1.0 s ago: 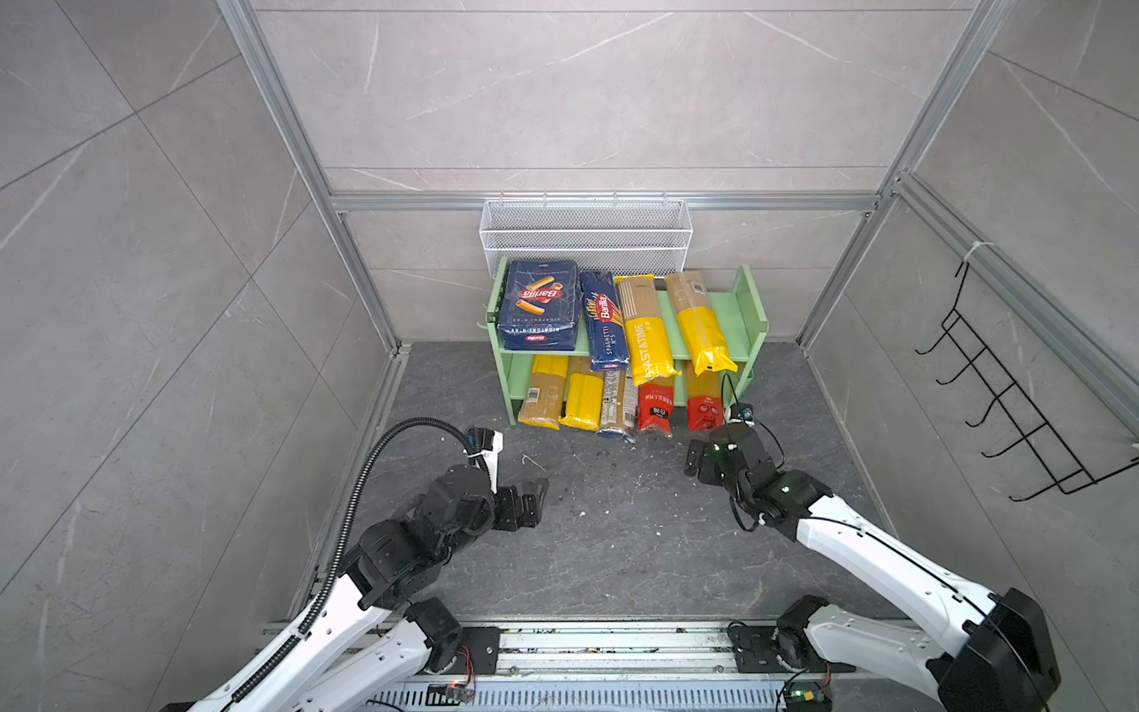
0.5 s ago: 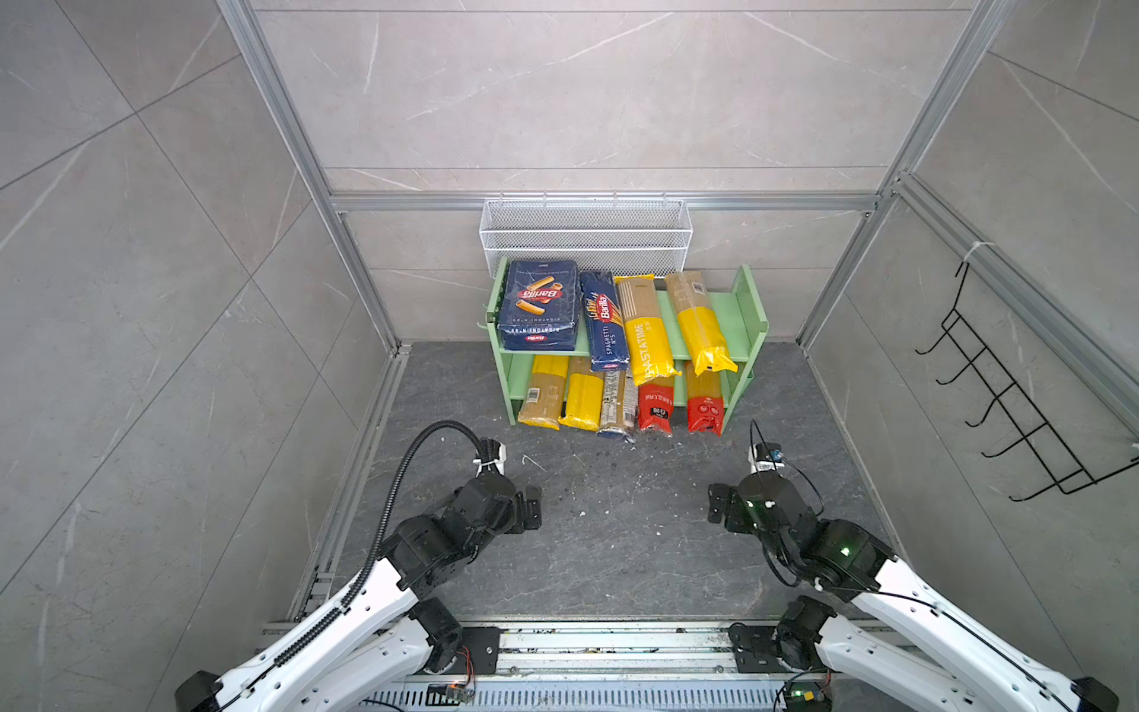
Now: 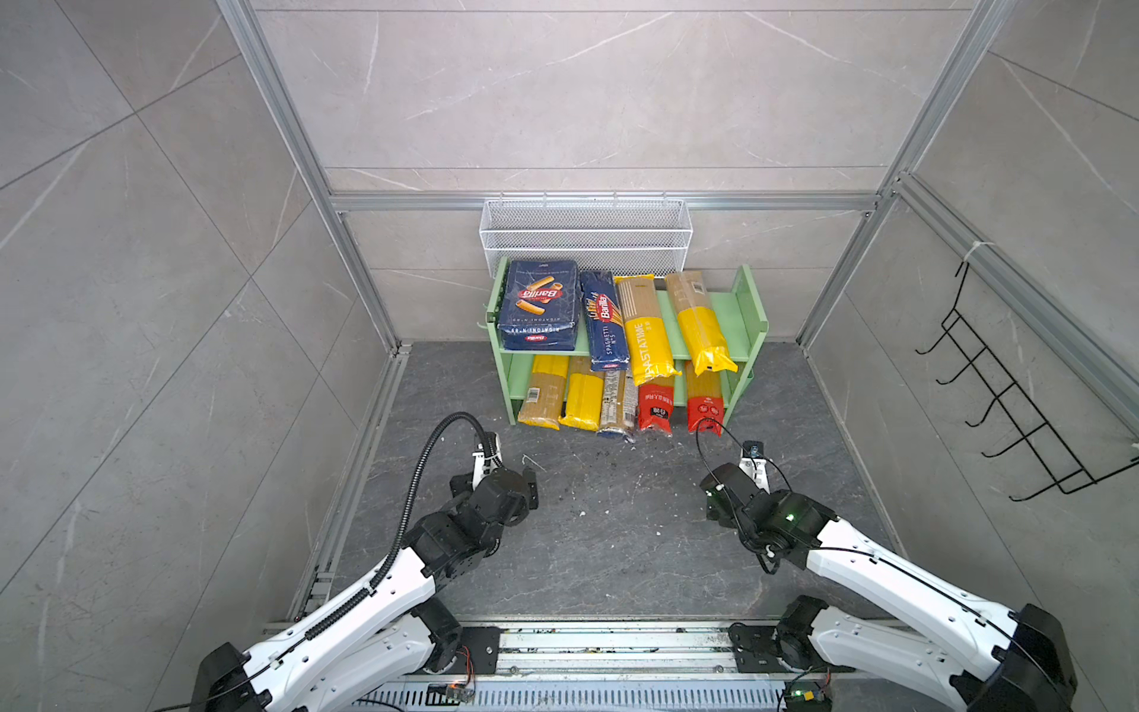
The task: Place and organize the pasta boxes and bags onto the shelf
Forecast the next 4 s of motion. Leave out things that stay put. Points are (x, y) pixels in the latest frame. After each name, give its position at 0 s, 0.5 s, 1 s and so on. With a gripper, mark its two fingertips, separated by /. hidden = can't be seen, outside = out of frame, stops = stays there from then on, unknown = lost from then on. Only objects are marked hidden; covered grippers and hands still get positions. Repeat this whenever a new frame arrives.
robot's left gripper: (477, 474)/(528, 470) (429, 461)/(479, 448) (410, 462)/(457, 444) (401, 457)/(447, 439) (425, 456)/(471, 448) (429, 449)/(474, 444) stops
robot's right gripper: (719, 491)/(772, 495) (738, 474)/(792, 479) (728, 456)/(780, 460) (724, 442)/(771, 446) (721, 441)/(766, 444) (722, 438)/(766, 441) (719, 438)/(762, 439) (710, 437)/(751, 434) (709, 438)/(750, 434)

